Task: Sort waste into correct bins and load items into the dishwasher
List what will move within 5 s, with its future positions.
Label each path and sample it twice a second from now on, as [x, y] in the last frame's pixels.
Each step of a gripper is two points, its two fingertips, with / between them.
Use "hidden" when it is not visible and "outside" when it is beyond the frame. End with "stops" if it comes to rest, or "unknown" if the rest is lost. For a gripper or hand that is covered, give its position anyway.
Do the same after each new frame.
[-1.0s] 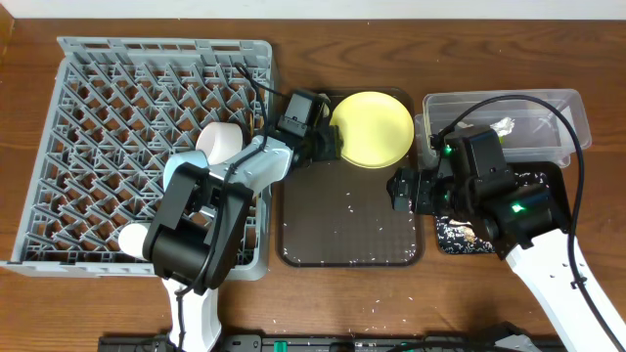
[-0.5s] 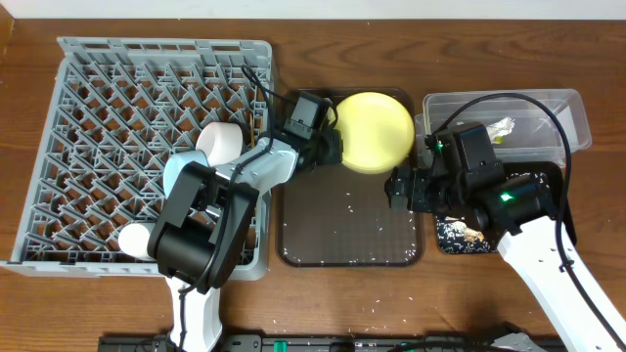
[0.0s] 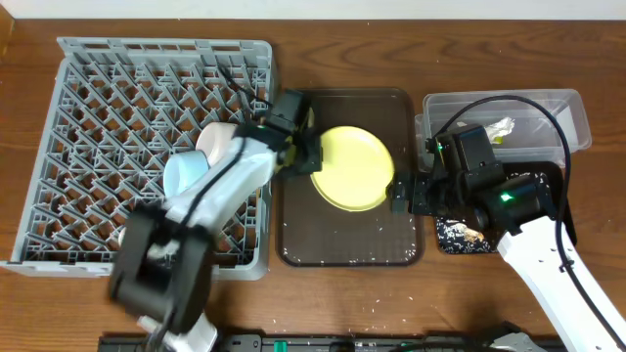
yellow plate: [352, 168] [275, 161] [229, 160] [231, 155] [238, 149] stops
left gripper: [320, 147]/[321, 164] [257, 152]/[254, 176] [231, 149]/[229, 172] [237, 157]/[238, 177] [256, 184]/[257, 212] [284, 220]/[277, 260] [287, 221]/[279, 261] [288, 221]/[279, 261] [288, 221]/[280, 262] [274, 210]/[269, 250] [250, 192]/[252, 230]
right gripper: [393, 208]/[394, 179] [392, 208]/[393, 179] [392, 208]/[393, 179] [393, 210]/[394, 180] [405, 223]/[398, 188] [424, 251]/[406, 207] [433, 256]/[418, 214] [458, 231]/[463, 192] [449, 213]/[487, 196] [445, 205]/[497, 198] [445, 205]/[497, 198]

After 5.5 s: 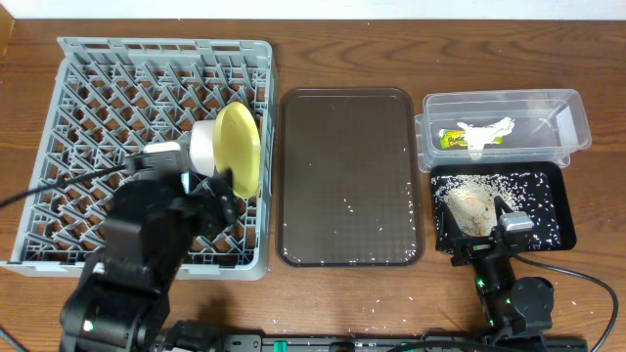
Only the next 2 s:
left gripper: [226, 173]/[235, 210] [193, 184]/[226, 203] [169, 194]/[220, 198] [176, 198]/[225, 202] [176, 198]/[225, 202]

